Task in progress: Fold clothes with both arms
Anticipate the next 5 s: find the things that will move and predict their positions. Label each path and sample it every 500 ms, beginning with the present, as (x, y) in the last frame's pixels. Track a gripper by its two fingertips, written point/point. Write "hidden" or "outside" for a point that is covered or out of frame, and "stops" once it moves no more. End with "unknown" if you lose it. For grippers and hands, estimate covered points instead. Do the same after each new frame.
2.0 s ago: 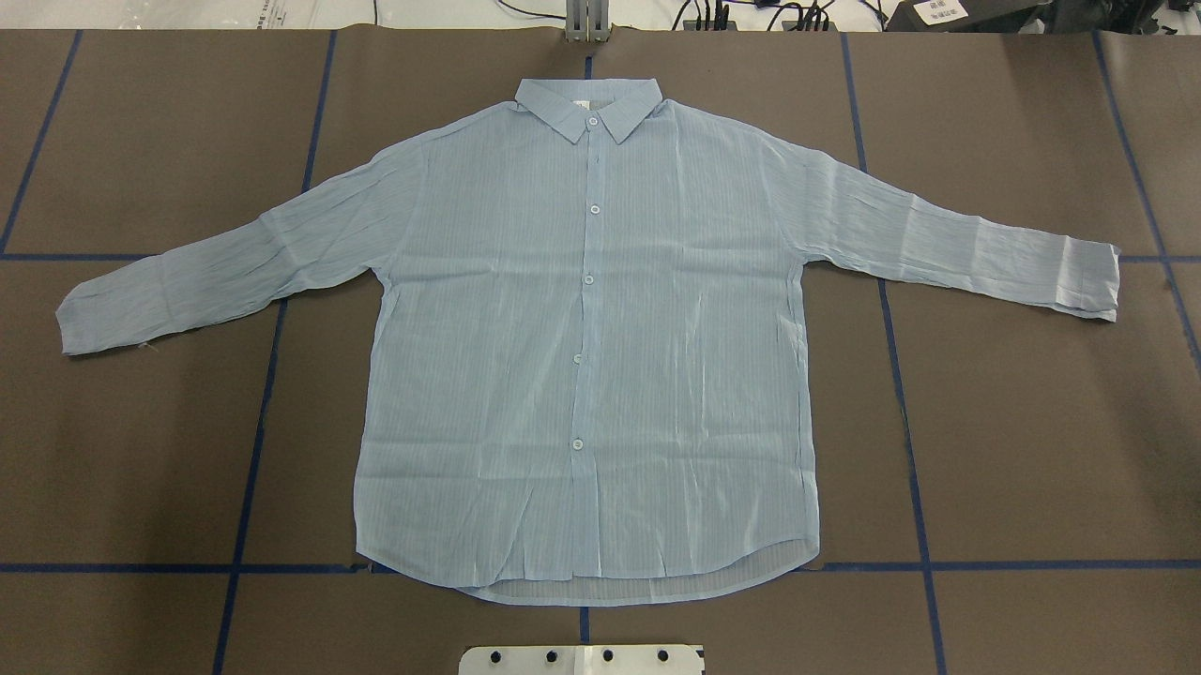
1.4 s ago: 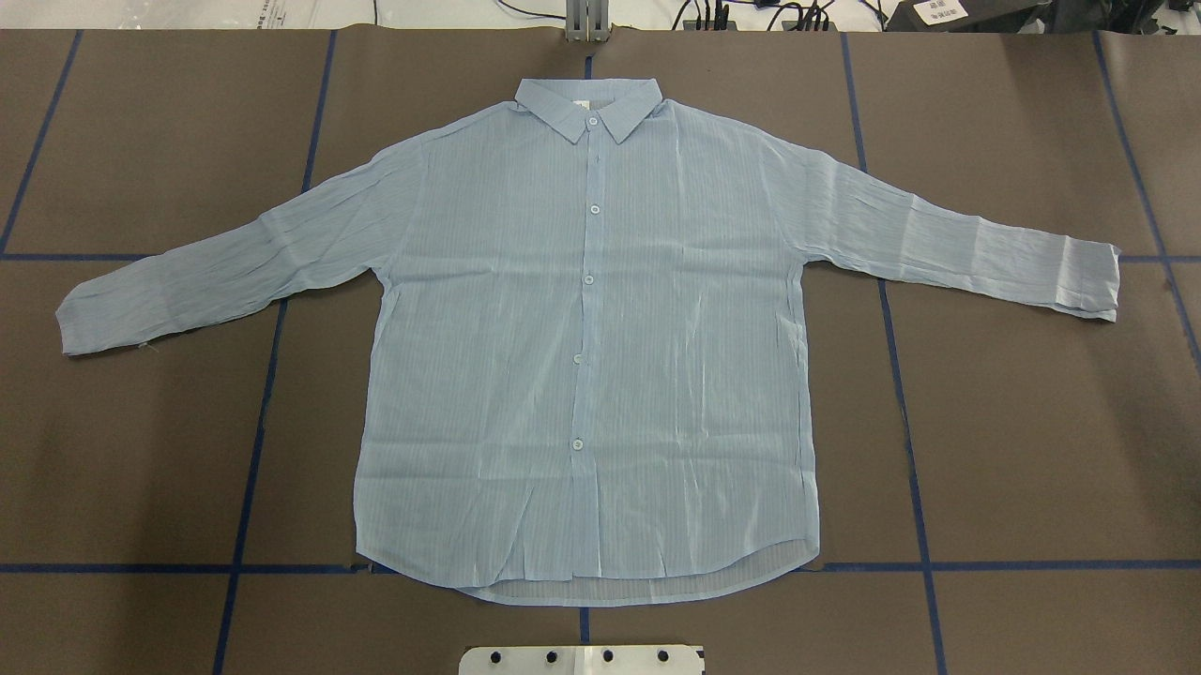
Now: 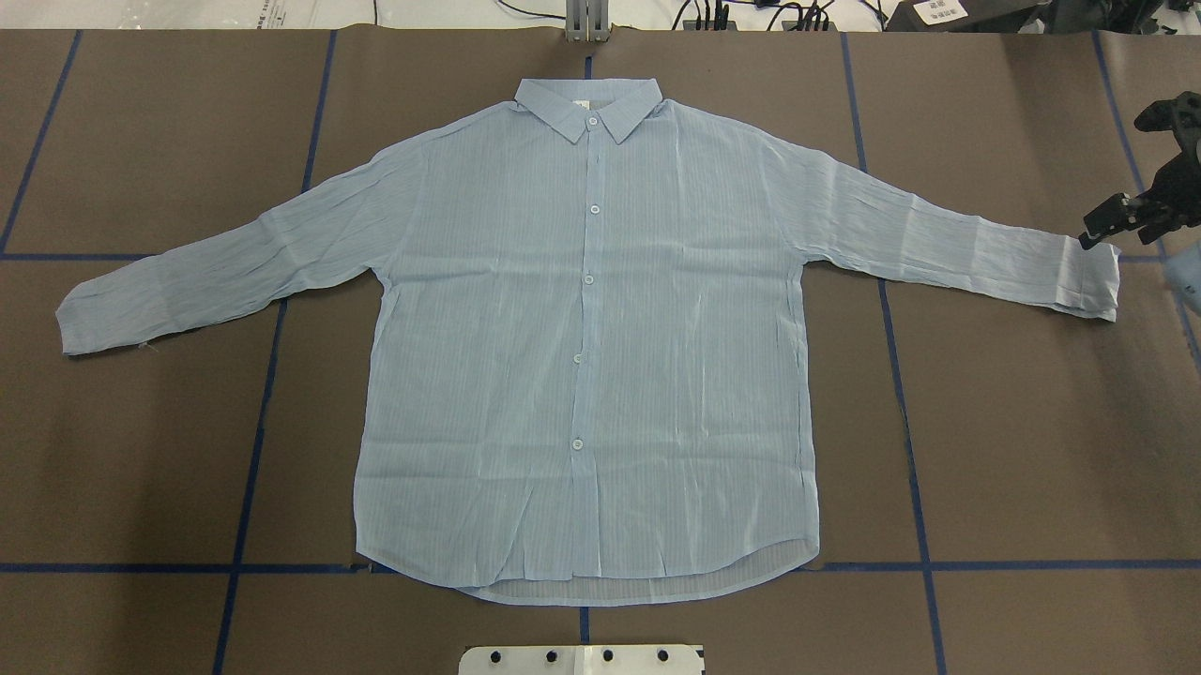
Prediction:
light blue button-up shirt: (587, 330) (587, 330) (587, 330) (587, 330) (587, 330) (584, 328) (571, 330) (564, 333) (558, 336) stops
robot's left gripper: outside outside outside outside outside outside outside outside outside outside (13, 237)/(71, 243)
robot's right gripper: (1084, 245)/(1140, 239) (1088, 255)/(1139, 255) (1087, 262)/(1132, 264) (1092, 262)/(1113, 264) (1088, 250)/(1089, 250) (1034, 205)/(1034, 205) (856, 180)/(856, 180) (654, 151)/(655, 151) (544, 158)/(546, 159) (473, 166)/(512, 192) (450, 170)/(512, 214)

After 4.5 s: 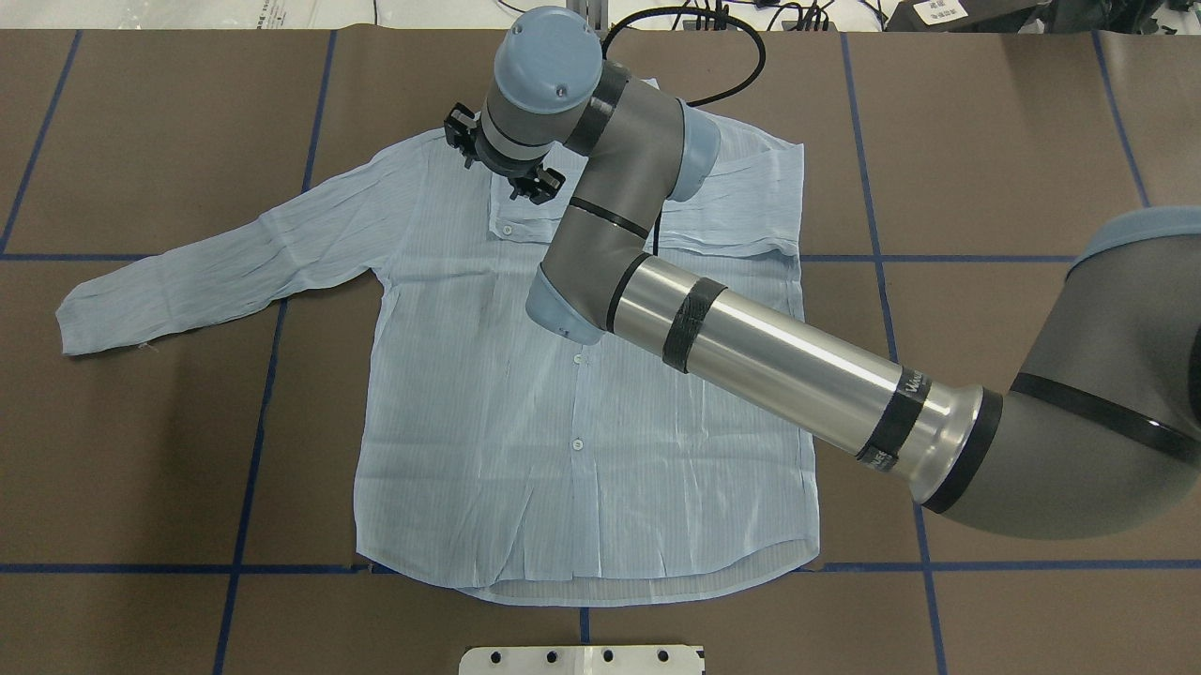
light blue button-up shirt: (552, 339) (552, 339) (552, 339) (552, 339) (552, 339) (553, 339) (572, 341) (583, 345) (590, 350) stops
robot's left gripper: outside (13, 237)/(71, 244) (32, 274)/(87, 279) (53, 293)/(99, 298) (64, 301)/(98, 305) (107, 294)/(108, 295) (279, 244)/(280, 244) (531, 236)/(532, 235) (660, 235)/(662, 233) (641, 255)/(701, 224) (543, 284)/(607, 250)
robot's right gripper: (473, 166)/(511, 192) (451, 170)/(512, 214) (469, 175)/(530, 218) (471, 176)/(532, 219) (469, 174)/(530, 218) (471, 170)/(532, 214) (598, 158)/(656, 199) (789, 163)/(849, 192) (865, 187)/(925, 213) (847, 229)/(908, 256) (815, 363)/(881, 389)

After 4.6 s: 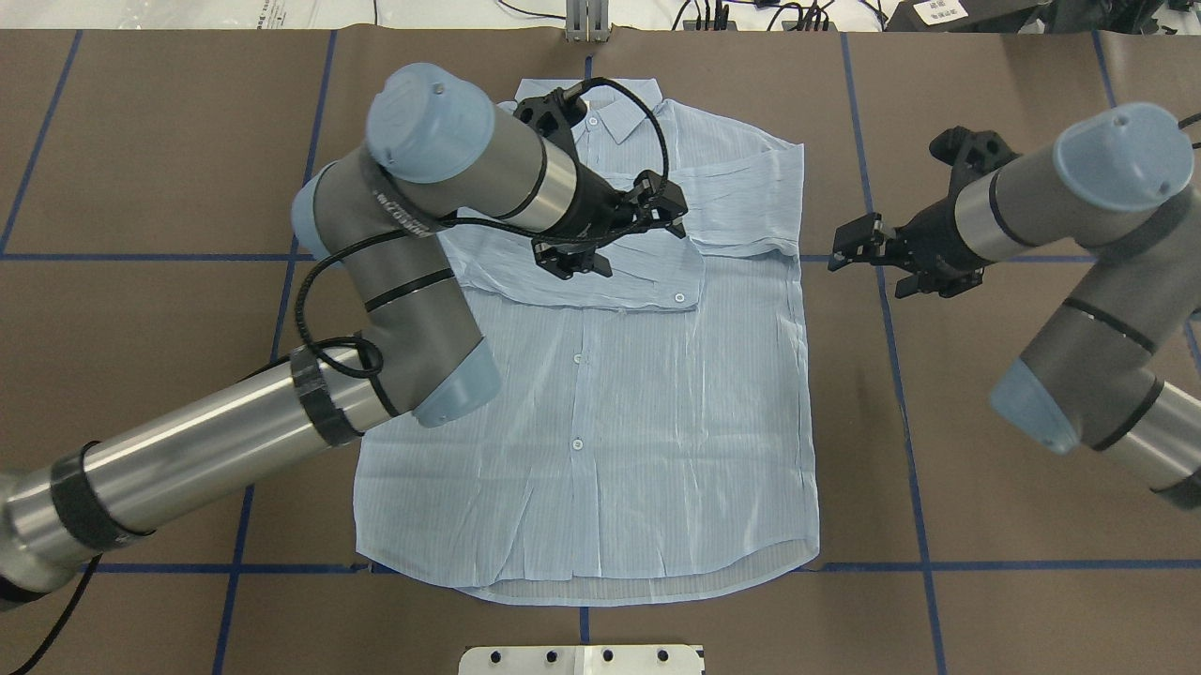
robot's left gripper: (614, 266)/(680, 232) (519, 281)/(581, 247) (460, 261)/(519, 230) (453, 261)/(512, 232) (452, 261)/(511, 231) (452, 258)/(511, 228) (445, 257)/(504, 227) (443, 258)/(502, 227) (443, 258)/(502, 227) (389, 332)/(451, 304) (359, 467)/(427, 446)
robot's right gripper: (833, 262)/(895, 287) (807, 408)/(873, 438) (797, 534)/(861, 568) (801, 552)/(861, 585) (801, 540)/(859, 573) (797, 517)/(849, 549) (782, 515)/(822, 539) (786, 514)/(821, 535) (809, 525)/(809, 525) (810, 518)/(810, 518) (812, 513)/(812, 513)

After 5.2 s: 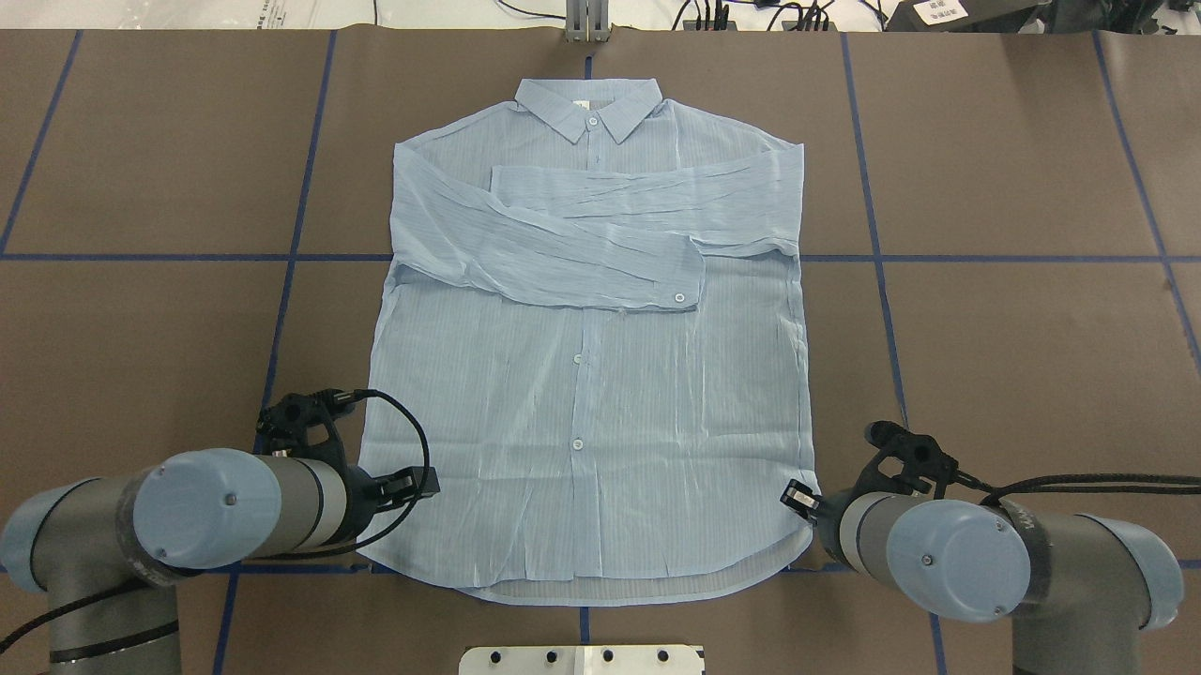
light blue button-up shirt: (591, 351) (591, 351) (591, 351) (591, 351) (594, 351) (601, 375) (608, 416) (603, 360) (599, 306) (599, 292) (600, 283)
robot's left gripper: (359, 506)/(427, 485) (353, 550)/(416, 531) (356, 549)/(407, 534) (380, 542)/(384, 541) (383, 553)/(384, 553) (384, 577)/(385, 577) (366, 612)/(367, 612) (394, 481)/(394, 480) (357, 350)/(357, 350) (380, 259)/(381, 258) (393, 204)/(393, 204)
robot's right gripper: (811, 513)/(811, 513) (808, 513)/(808, 513) (805, 513)/(805, 513) (804, 513)/(804, 513) (811, 510)/(811, 510) (841, 549)/(841, 549) (873, 578)/(873, 578) (853, 467)/(853, 467) (822, 319)/(822, 319) (811, 237)/(811, 237) (799, 200)/(799, 200)

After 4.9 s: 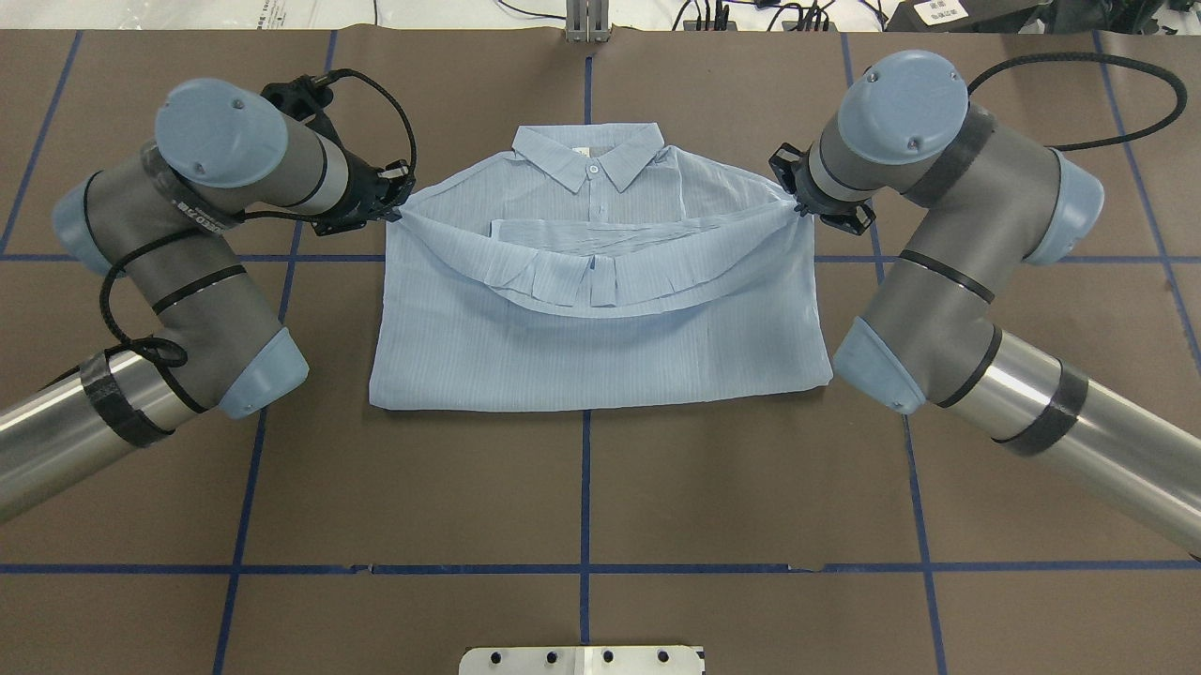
robot's left gripper: (394, 213)/(394, 213) (389, 184)/(389, 184) (397, 183)/(397, 183) (395, 188)/(395, 188) (394, 190)/(399, 188) (393, 187)/(408, 179) (387, 186)/(408, 174) (379, 189)/(400, 178) (373, 186)/(394, 175) stops
robot's right gripper: (802, 206)/(802, 206) (799, 179)/(799, 179) (797, 181)/(797, 181) (799, 187)/(799, 187) (793, 190)/(798, 193) (771, 198)/(814, 233) (806, 284)/(858, 330) (799, 328)/(845, 374) (795, 332)/(836, 373) (806, 351)/(809, 354) (820, 385)/(820, 385)

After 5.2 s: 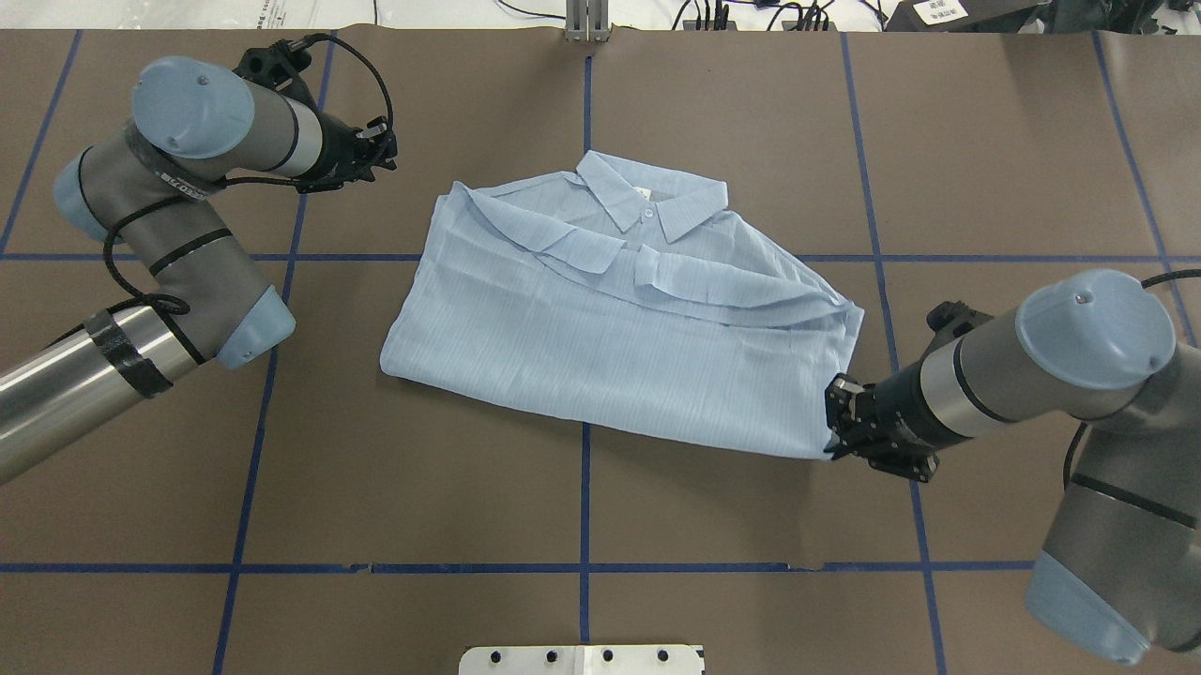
light blue button-up shirt: (627, 311) (681, 441) (689, 502) (689, 502) (689, 502) (680, 493) (657, 465) (634, 438) (611, 410) (587, 383) (574, 367)
robot's left gripper: (373, 175)/(392, 164) (387, 175)/(408, 163) (403, 229)/(428, 213) (430, 337)/(461, 314) (442, 435)/(478, 409) (456, 458)/(483, 438) (466, 425)/(466, 425) (456, 335)/(456, 335) (458, 200)/(458, 200) (448, 178)/(466, 165) (370, 224)/(425, 199)
robot's right gripper: (829, 446)/(829, 447) outside outside (797, 576)/(877, 641) (790, 341)/(848, 401) (803, 298)/(859, 354) (810, 289)/(865, 345) (815, 277)/(869, 334) (795, 258)/(849, 315) (708, 290)/(764, 339) (628, 408)/(698, 430)

